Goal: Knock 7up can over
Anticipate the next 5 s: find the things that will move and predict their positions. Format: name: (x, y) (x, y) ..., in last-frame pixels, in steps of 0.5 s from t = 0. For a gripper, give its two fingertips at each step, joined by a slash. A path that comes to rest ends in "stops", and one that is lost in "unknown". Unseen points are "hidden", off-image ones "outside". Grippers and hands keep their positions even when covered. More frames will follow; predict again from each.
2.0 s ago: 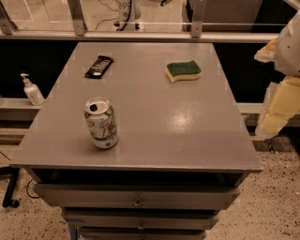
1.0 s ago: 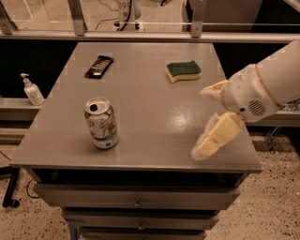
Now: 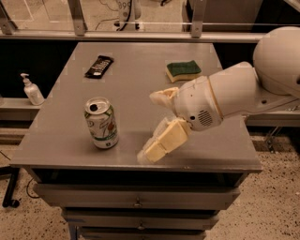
white and green 7up can: (101, 123) (101, 123) (101, 123) (101, 123) (101, 123) (101, 122) (110, 113) (122, 100) (135, 88) (155, 71) (178, 75)
robot gripper with yellow fingers: (141, 160)/(151, 97) (138, 157)/(150, 92) (128, 152)/(144, 89) (116, 149)/(135, 90) (106, 153)/(127, 96) (97, 141)/(108, 107) (103, 129)/(111, 103) (117, 116)/(123, 91) (131, 104)/(136, 79) (152, 88)/(156, 63) (179, 90)/(180, 66)

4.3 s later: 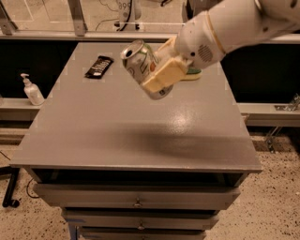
white and green 7up can: (147, 70) (170, 74) (193, 88) (211, 105) (219, 117) (219, 121) (219, 125) (219, 125) (216, 124) (213, 122) (211, 122)
robot gripper with yellow fingers: (143, 88)/(148, 61) (170, 89)/(172, 65) (195, 102)/(195, 78) (214, 118)/(212, 95) (221, 132)/(218, 108) (221, 136)/(218, 112) (220, 140)/(217, 116) (218, 141)/(216, 117) (214, 140)/(214, 116) (211, 152)/(210, 102) (208, 154)/(210, 96)

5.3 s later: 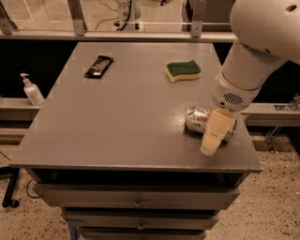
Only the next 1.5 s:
robot gripper with yellow fingers: (206, 153)/(212, 95) (230, 140)/(241, 75) (264, 142)/(274, 70) (291, 148)/(296, 72)

